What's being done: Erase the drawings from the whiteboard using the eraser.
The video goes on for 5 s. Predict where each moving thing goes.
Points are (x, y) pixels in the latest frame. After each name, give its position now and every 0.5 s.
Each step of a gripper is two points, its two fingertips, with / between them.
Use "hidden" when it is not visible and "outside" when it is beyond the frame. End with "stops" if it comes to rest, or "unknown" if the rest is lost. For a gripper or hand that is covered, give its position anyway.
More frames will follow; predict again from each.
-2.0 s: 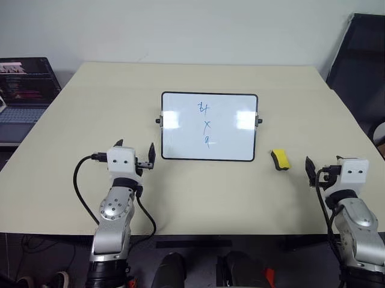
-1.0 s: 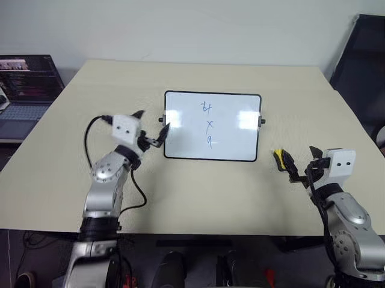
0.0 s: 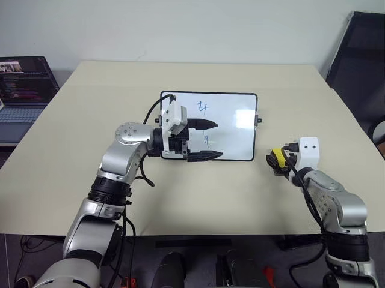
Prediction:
yellow and black eraser: (280, 160) (280, 160) (282, 158) (261, 138) (220, 100) (205, 101) (200, 104) (208, 106) (204, 109) (193, 106) (206, 110)
left gripper: (218, 125)/(223, 154) (216, 125)/(222, 153) (210, 125)/(220, 150) (186, 111)/(205, 127) (173, 106)/(194, 121) (172, 113)/(191, 128) (173, 116)/(192, 131) (175, 118)/(193, 133) stops
right gripper: (266, 155)/(290, 148) (271, 153)/(285, 149) (273, 152)/(286, 148) (248, 134)/(264, 132) (209, 100)/(224, 92) (195, 103)/(207, 95) (192, 106)/(203, 98) (200, 108)/(211, 100) (196, 112)/(206, 103) (186, 110)/(196, 101) (199, 113)/(209, 104)

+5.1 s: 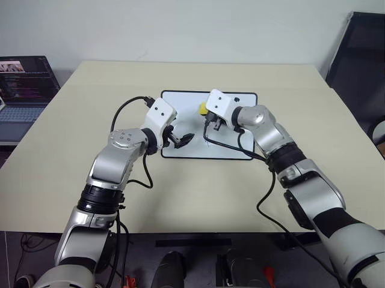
yellow and black eraser: (209, 110) (213, 110) (206, 105) (222, 107) (222, 112) (233, 147) (221, 130) (207, 121) (209, 123) (211, 125) (207, 123)
left gripper: (176, 119)/(195, 134) (175, 119)/(194, 134) (174, 119)/(193, 134) (174, 119)/(192, 134) (168, 121)/(187, 136) (159, 138)/(176, 154) (151, 138)/(168, 155) (159, 139)/(176, 157) (164, 140)/(180, 158) (168, 141)/(183, 160) (170, 142)/(185, 161)
right gripper: (202, 114)/(211, 105) (205, 113)/(215, 105) (198, 108)/(208, 100) (214, 110)/(225, 102) (210, 112)/(225, 107) (219, 146)/(235, 141) (209, 130)/(224, 125) (199, 124)/(209, 115) (201, 126)/(211, 118) (203, 128)/(213, 119) (200, 126)/(210, 118)

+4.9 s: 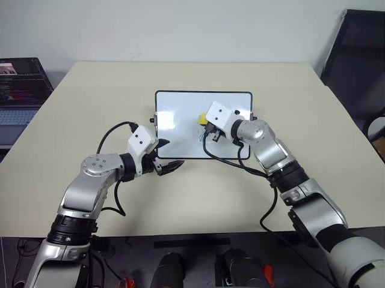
yellow and black eraser: (208, 121) (205, 131) (207, 118) (208, 133) (205, 129) (212, 116) (236, 155) (225, 150) (208, 136) (207, 140) (208, 133)
left gripper: (170, 142)/(185, 161) (171, 142)/(186, 161) (171, 142)/(186, 161) (172, 142)/(186, 161) (173, 142)/(187, 162) (167, 143)/(182, 162) (158, 143)/(173, 161) (156, 144)/(171, 163) (156, 148)/(170, 168) (159, 150)/(172, 171) (161, 151)/(174, 172)
right gripper: (200, 124)/(211, 116) (197, 135)/(206, 125) (199, 121)/(209, 112) (200, 137)/(209, 128) (198, 133)/(207, 124) (202, 117)/(216, 109) (223, 155)/(238, 149) (213, 152)/(226, 144) (200, 140)/(210, 131) (200, 144)/(209, 135) (201, 137)/(210, 128)

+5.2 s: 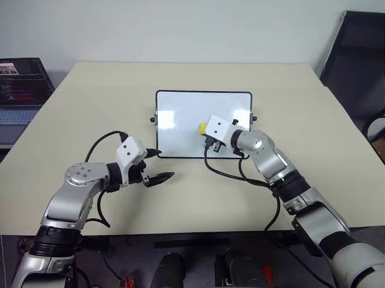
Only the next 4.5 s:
yellow and black eraser: (209, 130) (210, 135) (209, 136) (205, 141) (200, 142) (222, 140) (271, 160) (273, 159) (276, 158) (278, 158)
left gripper: (162, 152)/(174, 173) (164, 151)/(176, 172) (165, 150)/(178, 171) (166, 150)/(179, 172) (167, 150)/(180, 172) (183, 149)/(193, 173) (220, 151)/(223, 179) (223, 150)/(226, 177) (227, 149)/(230, 176) (221, 139)/(227, 164)
right gripper: (202, 134)/(211, 125) (203, 140)/(212, 130) (202, 140)/(211, 131) (198, 145)/(206, 136) (193, 147)/(202, 137) (213, 141)/(225, 135) (262, 155)/(276, 154) (264, 151)/(281, 149) (266, 146)/(285, 145) (265, 137)/(289, 136)

